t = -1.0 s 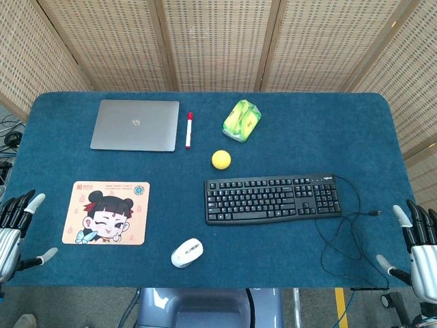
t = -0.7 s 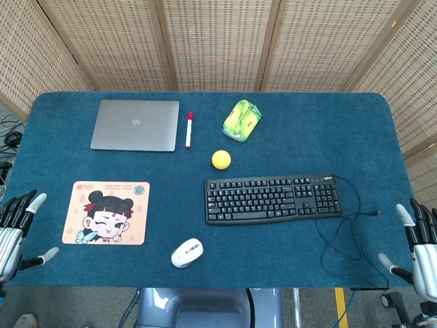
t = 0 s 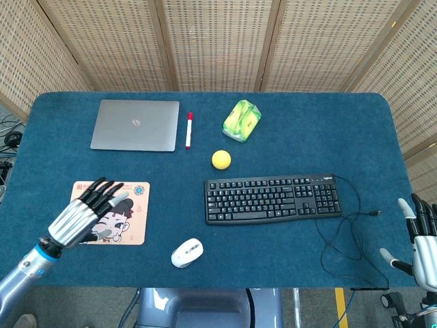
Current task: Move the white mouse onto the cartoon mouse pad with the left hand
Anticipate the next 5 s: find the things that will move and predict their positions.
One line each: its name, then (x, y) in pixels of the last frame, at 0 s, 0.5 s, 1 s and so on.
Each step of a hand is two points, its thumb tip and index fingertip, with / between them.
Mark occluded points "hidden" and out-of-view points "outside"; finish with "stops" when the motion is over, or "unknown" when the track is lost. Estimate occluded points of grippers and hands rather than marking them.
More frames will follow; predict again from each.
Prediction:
white computer mouse: (187, 253) (187, 253) (187, 253) (192, 254) (207, 257) (215, 256) (215, 256) (215, 256) (209, 253) (168, 228) (112, 225)
left robot hand: (111, 232)/(128, 193) (158, 236)/(193, 219) (177, 247)/(208, 240) (190, 256)/(220, 254) (208, 261)/(238, 262) (215, 259)/(244, 261) (216, 258)/(241, 259) (216, 258)/(232, 260) (211, 256)/(227, 259) (167, 232)/(183, 234) (112, 226)/(126, 226)
right robot hand: (381, 249)/(399, 200) (383, 244)/(402, 194) (386, 244)/(406, 194) (386, 243)/(408, 194) (389, 243)/(412, 193) (395, 242)/(420, 193) (397, 241)/(422, 192) (400, 241)/(427, 191) stops

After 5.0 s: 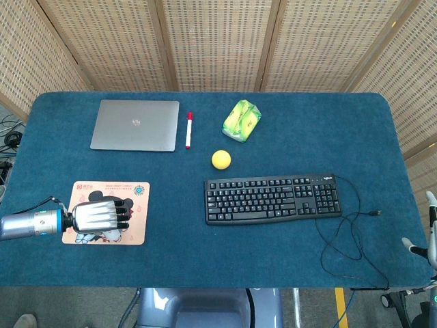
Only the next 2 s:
white computer mouse: (112, 225) (109, 219) (105, 215) stops
left robot hand: (112, 226)/(126, 226) (112, 223)/(125, 222) (110, 218)/(122, 216) (106, 214)/(126, 209) (102, 210)/(131, 202)
right robot hand: (403, 238)/(427, 192) (407, 238)/(433, 191) (409, 237)/(436, 191) (405, 237)/(432, 191) (401, 238)/(425, 191)

